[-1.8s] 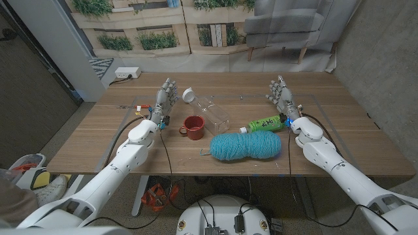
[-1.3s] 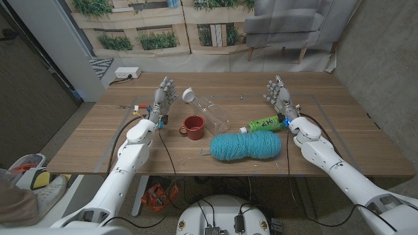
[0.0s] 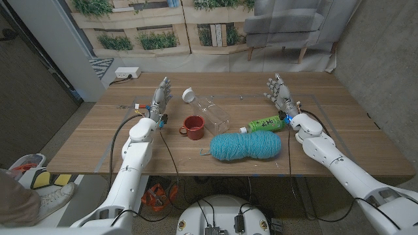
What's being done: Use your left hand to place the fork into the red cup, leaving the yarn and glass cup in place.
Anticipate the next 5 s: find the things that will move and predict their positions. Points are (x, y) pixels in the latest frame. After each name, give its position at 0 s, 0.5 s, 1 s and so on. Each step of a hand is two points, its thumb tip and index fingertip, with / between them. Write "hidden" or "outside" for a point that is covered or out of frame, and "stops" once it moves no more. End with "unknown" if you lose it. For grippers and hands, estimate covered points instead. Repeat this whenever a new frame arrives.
dark wooden door: (27, 91) (27, 91) (27, 91) (27, 91) (27, 91) (27, 91) (28, 90) (30, 87) (32, 84) (35, 80) (37, 77)
left robot hand: (169, 80)/(167, 77) (168, 80)/(167, 76) (166, 79)/(167, 76) (163, 79)/(166, 75) (161, 78)/(164, 75) (162, 77)/(160, 75) (163, 78)/(157, 75) stops
human hand: outside outside outside outside outside (16, 35)/(10, 37) (15, 43)/(10, 45) (21, 44)/(15, 43) (28, 44)/(23, 41) (39, 45)/(35, 42) (49, 44)/(44, 44)

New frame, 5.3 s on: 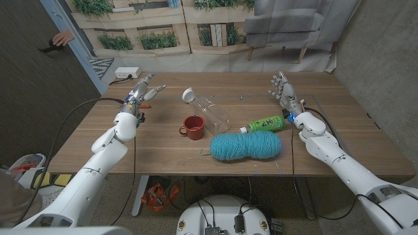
left robot hand: (165, 86)/(153, 74) (163, 88)/(152, 74) (161, 90)/(150, 74) (158, 91)/(147, 73) (155, 92)/(143, 73) (152, 94)/(140, 73) (151, 94)/(140, 72) (149, 94)/(140, 72) (147, 94)/(140, 71) (145, 95)/(140, 71) (144, 96)/(139, 73)
human hand: (55, 40)/(54, 44) (59, 28)/(56, 34) (60, 31)/(57, 37) (58, 30)/(55, 35) (57, 28)/(53, 33) (55, 25)/(52, 29) (54, 20)/(50, 22) (53, 20)/(48, 22) (53, 23)/(49, 25) (57, 26)/(54, 31) (61, 29)/(59, 35)

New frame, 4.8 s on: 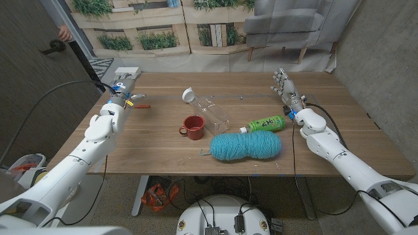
dark wooden door: (39, 75) (37, 76) (36, 78) (34, 81) (30, 87) (28, 91) stops
left robot hand: (144, 96)/(140, 72) (143, 97)/(138, 74) (142, 98)/(137, 75) (141, 99)/(134, 79) (141, 100)/(135, 81) (141, 102)/(136, 84) (142, 104)/(138, 86) (143, 106)/(140, 88) (144, 107)/(142, 89) (144, 107)/(143, 90) (145, 107)/(144, 92)

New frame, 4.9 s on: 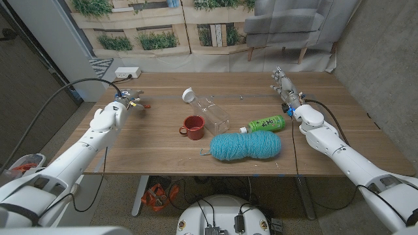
fork with red handle: (135, 106) (135, 106) (135, 106) (135, 106) (135, 106) (135, 106) (136, 106) (135, 105) (136, 104) (137, 101) (139, 97)
left robot hand: (145, 107)/(144, 91) (145, 107)/(146, 94) (146, 108)/(148, 96) (146, 108)/(148, 96) (146, 108)/(149, 97) (146, 108)/(149, 96) (146, 108)/(149, 95) (146, 107)/(150, 93) (146, 103)/(150, 90) (147, 98)/(150, 85) (149, 94)/(152, 80)

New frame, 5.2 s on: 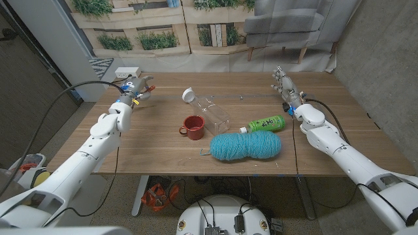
fork with red handle: (140, 95) (143, 93) (144, 90) (146, 88) (147, 85) (149, 82) (150, 80) (152, 78) (156, 78) (160, 78) (165, 78)
left robot hand: (150, 93)/(153, 78) (152, 90)/(156, 74) (154, 88)/(157, 72) (155, 85)/(158, 69) (156, 81)/(159, 64) (156, 78)/(159, 61) (157, 76)/(160, 57) (159, 73)/(161, 55) (164, 73)/(166, 55) (168, 72)/(170, 54) (173, 72)/(175, 54)

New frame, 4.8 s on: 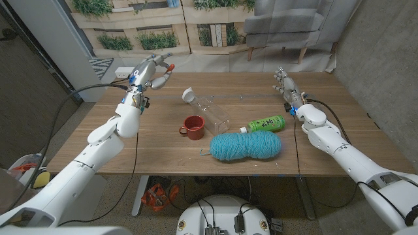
fork with red handle: (163, 78) (169, 78) (177, 79) (184, 81) (188, 84) (192, 88) (194, 92) (196, 95) (198, 98) (198, 101) (198, 104)
left robot hand: (170, 72)/(172, 54) (176, 72)/(178, 54) (184, 74)/(186, 56) (190, 76)/(193, 58) (194, 79)/(197, 60) (197, 83)/(201, 65) (199, 87)/(204, 69) (200, 90)/(206, 72) (201, 93)/(207, 75) (202, 96)/(208, 78) (202, 99)/(208, 80)

